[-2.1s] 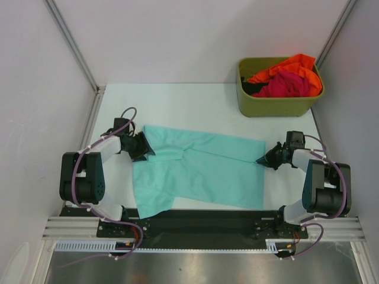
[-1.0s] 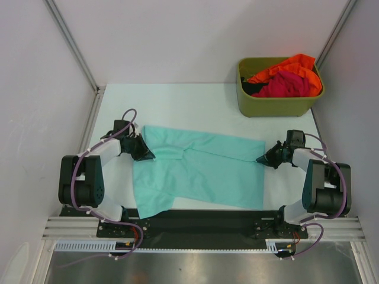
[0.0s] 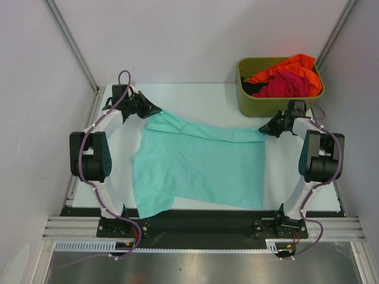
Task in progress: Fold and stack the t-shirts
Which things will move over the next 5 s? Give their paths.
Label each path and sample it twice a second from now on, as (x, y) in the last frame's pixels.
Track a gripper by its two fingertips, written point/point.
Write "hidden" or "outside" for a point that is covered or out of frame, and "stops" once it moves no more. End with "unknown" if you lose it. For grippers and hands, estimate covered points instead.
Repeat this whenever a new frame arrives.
robot's left gripper: (161, 110)/(161, 110) (162, 102)/(162, 102) (160, 121)/(160, 121) (154, 138)/(154, 138) (151, 145)/(151, 145) (150, 150)/(150, 150) (149, 152)/(149, 152) (139, 149)/(148, 143) (145, 163)/(155, 155) (150, 156)/(155, 151) (152, 142)/(155, 139)
robot's right gripper: (260, 130)/(260, 130) (260, 124)/(260, 124) (259, 135)/(259, 135) (257, 145)/(257, 145) (258, 154)/(258, 154) (260, 156)/(260, 156) (261, 158)/(262, 159) (251, 142)/(259, 148) (180, 149)/(189, 152) (174, 155)/(181, 157) (171, 146)/(177, 148)

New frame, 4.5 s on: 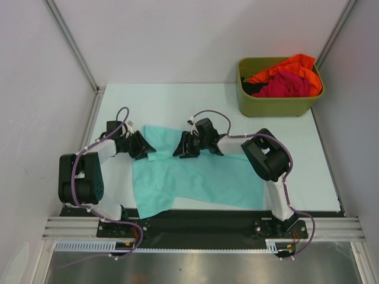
robot's left gripper: (150, 155)/(155, 151) (153, 142)/(155, 138) (153, 137)/(156, 133) (153, 137)/(156, 134) (153, 138)/(156, 135) (153, 138)/(156, 135) (153, 140)/(154, 139) (152, 152)/(152, 152) (141, 162)/(148, 156) (147, 142)/(153, 137) (152, 134)/(156, 130)
robot's right gripper: (174, 155)/(180, 157) (171, 145)/(177, 147) (172, 140)/(177, 144) (172, 147)/(178, 152) (175, 150)/(179, 153) (174, 148)/(178, 151) (177, 153)/(177, 153) (178, 160)/(178, 160) (190, 162)/(196, 165) (216, 147)/(221, 150) (243, 143)/(245, 145)

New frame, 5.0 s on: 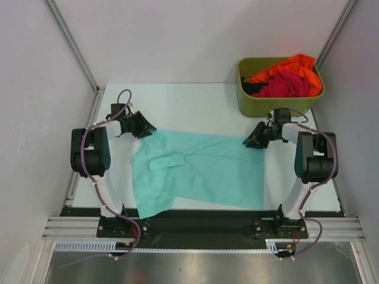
teal t-shirt: (195, 170) (195, 170) (195, 170) (196, 169) (196, 168) (197, 168) (197, 168) (196, 164) (194, 160) stops
robot's left gripper: (152, 133)/(156, 129) (142, 129)/(147, 125) (144, 136)/(148, 133) (146, 129)/(149, 127) (141, 131)/(147, 126) (145, 129)/(155, 124) (144, 131)/(153, 127) (147, 125)/(148, 124) (136, 122)/(146, 116) (122, 164)/(130, 156) (129, 196)/(133, 190)
robot's right gripper: (244, 143)/(247, 145) (253, 145)/(258, 150) (253, 143)/(258, 148) (253, 139)/(258, 143) (259, 136)/(267, 142) (262, 138)/(273, 144) (261, 143)/(269, 148) (260, 139)/(263, 141) (259, 137)/(271, 143) (246, 132)/(262, 138) (226, 167)/(243, 171)

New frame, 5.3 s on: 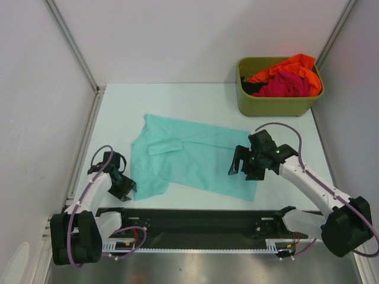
teal t-shirt: (193, 157) (193, 157) (193, 158) (193, 158) (193, 158) (194, 155) (197, 148) (198, 146) stops
robot's left gripper: (130, 199)/(135, 191) (134, 195)/(134, 195) (134, 195)/(134, 195) (134, 195)/(134, 195) (133, 195)/(133, 195) (134, 169)/(134, 169) (141, 142)/(141, 142) (145, 127)/(145, 127) (147, 127)/(147, 127) (148, 126)/(148, 126) (150, 125)/(150, 125)
robot's right gripper: (229, 173)/(245, 178) (246, 191)/(255, 201) (252, 193)/(257, 200) (249, 196)/(253, 202) (251, 199)/(251, 199) (253, 184)/(253, 184) (254, 166)/(254, 166) (255, 164)/(255, 164) (255, 159)/(255, 159) stops

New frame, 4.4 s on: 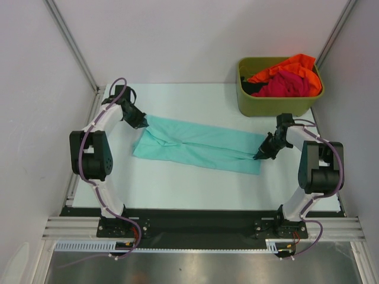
robot's left gripper: (148, 125)/(148, 125) (150, 125)/(150, 125) (150, 126)/(150, 126) (148, 128)/(154, 122) (141, 133)/(152, 128) (148, 144)/(153, 141) (146, 144)/(153, 142) (157, 142)/(163, 139) (157, 143)/(163, 140) (157, 142)/(164, 139) (151, 139)/(157, 136)
robot's right gripper: (255, 158)/(255, 158) (256, 158)/(256, 158) (255, 157)/(256, 158) (257, 147)/(267, 155) (245, 151)/(255, 157) (249, 167)/(251, 168) (256, 172)/(260, 175) (258, 152)/(264, 155) (260, 154)/(261, 155) (263, 156)/(263, 156) (251, 142)/(260, 145)

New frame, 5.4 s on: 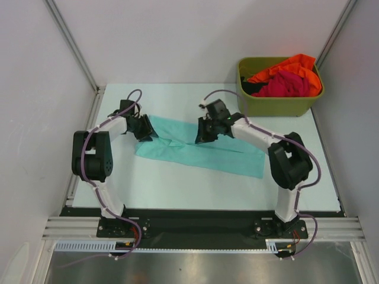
teal t-shirt: (201, 146) (201, 146) (201, 146) (201, 146) (201, 146) (201, 146) (191, 140) (177, 132) (174, 130) stops
robot's left gripper: (152, 139)/(158, 136) (155, 135)/(161, 132) (152, 132)/(158, 128) (148, 149)/(155, 145) (146, 148)/(154, 143) (138, 161)/(145, 151) (137, 140)/(137, 140) (122, 106)/(129, 100) (121, 133)/(132, 125) (127, 151)/(139, 143) (135, 155)/(145, 147)
robot's right gripper: (196, 142)/(197, 142) (177, 147)/(179, 147) (174, 153)/(176, 153) (181, 138)/(182, 138) (187, 131)/(194, 131) (219, 129)/(230, 131) (232, 130)/(243, 133) (233, 137)/(244, 142) (222, 151)/(231, 153) (221, 153)/(229, 154) (220, 154)/(221, 154)

